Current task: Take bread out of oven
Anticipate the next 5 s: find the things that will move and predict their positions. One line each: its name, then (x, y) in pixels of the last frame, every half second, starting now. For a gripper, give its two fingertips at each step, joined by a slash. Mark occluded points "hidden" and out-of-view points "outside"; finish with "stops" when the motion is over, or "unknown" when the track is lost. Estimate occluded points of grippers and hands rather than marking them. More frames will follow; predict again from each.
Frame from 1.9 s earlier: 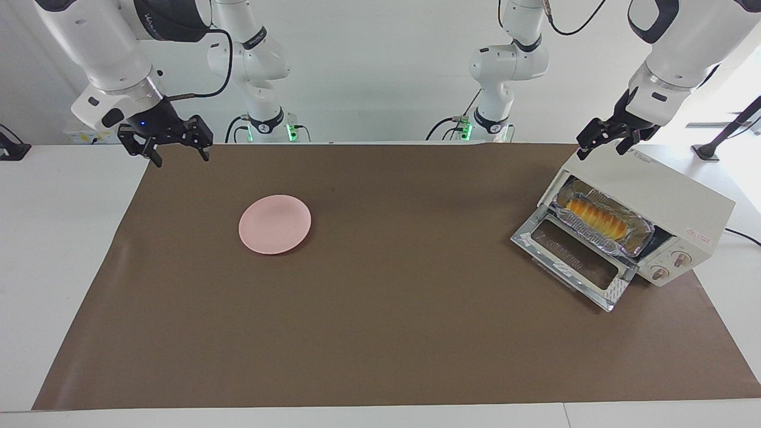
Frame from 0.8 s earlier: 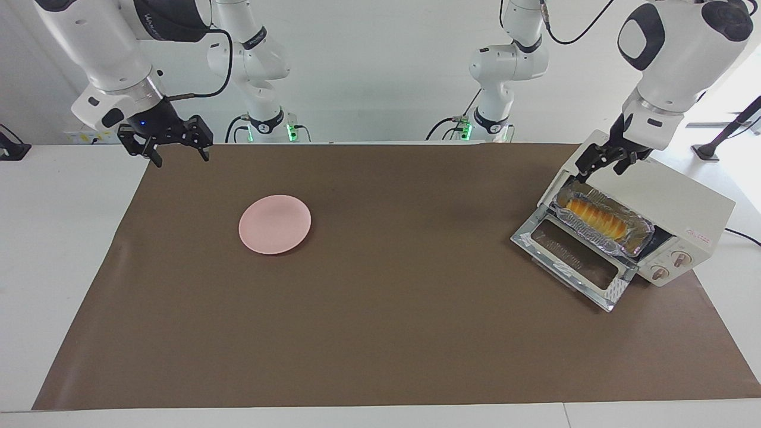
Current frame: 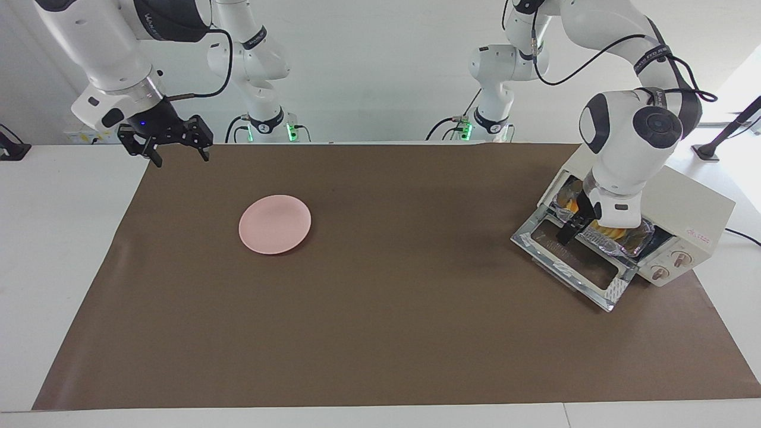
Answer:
foil tray: (602, 218) (602, 218) (602, 218) (602, 220) (603, 227) (590, 244) (505, 273) (457, 278) (385, 264) (383, 266) (380, 273)
yellow ridged bread: (597, 218) (597, 218) (597, 218) (597, 220) (597, 231) (584, 247) (497, 276) (449, 285) (377, 270) (375, 273) (373, 280)
robot's left gripper: (572, 245)/(591, 219) (565, 243)/(584, 218) (562, 243)/(582, 219) (567, 234)/(575, 226) (572, 231)/(573, 230) (544, 247)/(545, 247) (467, 265)/(467, 265) (376, 267)/(376, 267) (357, 257)/(358, 257) (355, 260)/(355, 260) (354, 267)/(356, 267)

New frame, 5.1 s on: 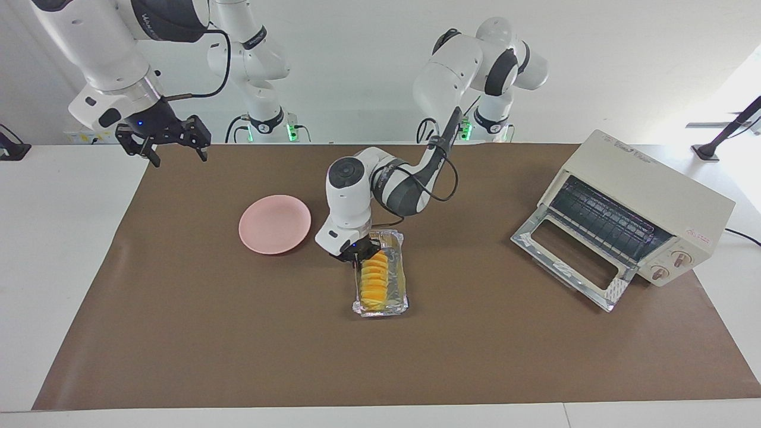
foil tray: (379, 273) (379, 273) (379, 273) (379, 273) (379, 273) (379, 273) (379, 273) (379, 273) (379, 274) (375, 278) (360, 280)
yellow ridged bread: (373, 281) (377, 279) (377, 279) (377, 279) (377, 279) (377, 279) (377, 279) (377, 279) (377, 279) (372, 283) (356, 285)
robot's left gripper: (353, 268)/(357, 267) (346, 258)/(376, 253) (428, 236)/(466, 226) (582, 208)/(617, 198) (607, 163)/(642, 154) (600, 160)/(636, 154) (592, 161)/(629, 155) (576, 157)/(613, 154) stops
robot's right gripper: (159, 163)/(203, 158) (159, 163)/(203, 158) (181, 164)/(224, 160) (241, 190)/(282, 188) (304, 215)/(342, 217) (332, 252)/(367, 256) (333, 271)/(367, 276) (333, 278)/(367, 283) (344, 284)/(360, 286) (355, 290)/(356, 290) (323, 292)/(323, 292)

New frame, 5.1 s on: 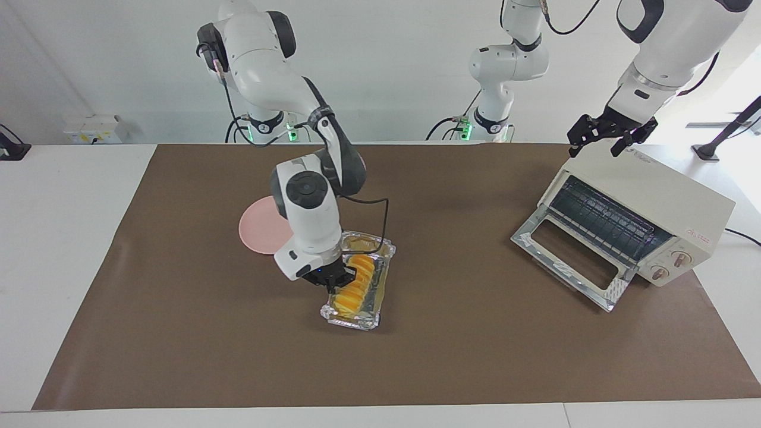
foil tray: (358, 281) (289, 297) (269, 309) stops
yellow ridged bread: (354, 285) (286, 301) (269, 312) (269, 314) (269, 314) (269, 314) (269, 314) (269, 312) (264, 299) (262, 273) (262, 231)
robot's right gripper: (313, 294)/(313, 294) (259, 313)/(260, 313) (245, 327)/(246, 327) (234, 325)/(253, 322) (238, 321)/(273, 312) (250, 328)/(283, 321) (256, 331)/(281, 326) (264, 330)/(269, 329) (256, 310)/(259, 309) (249, 270)/(252, 270) (253, 231)/(255, 231)

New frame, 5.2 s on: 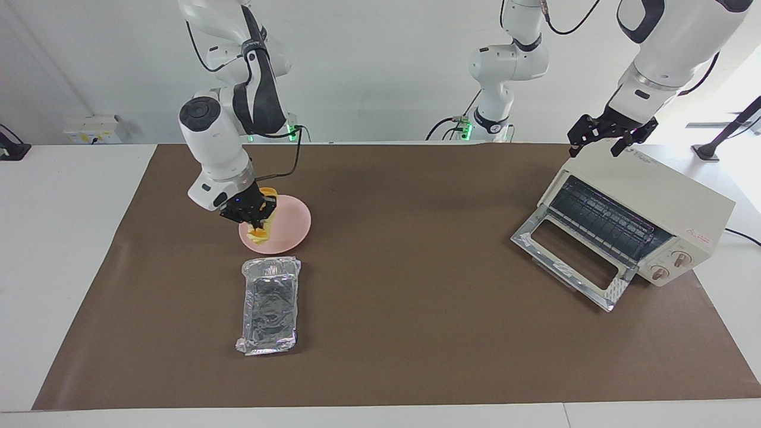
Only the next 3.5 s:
yellow ridged bread: (262, 214) (272, 218) (280, 221) stops
robot's right gripper: (257, 228)/(259, 227) (270, 230)/(273, 229) (276, 230)/(280, 230) (256, 224)/(283, 221) (213, 204)/(252, 199) (186, 168)/(228, 163) (169, 155)/(214, 147) (167, 159)/(211, 151)

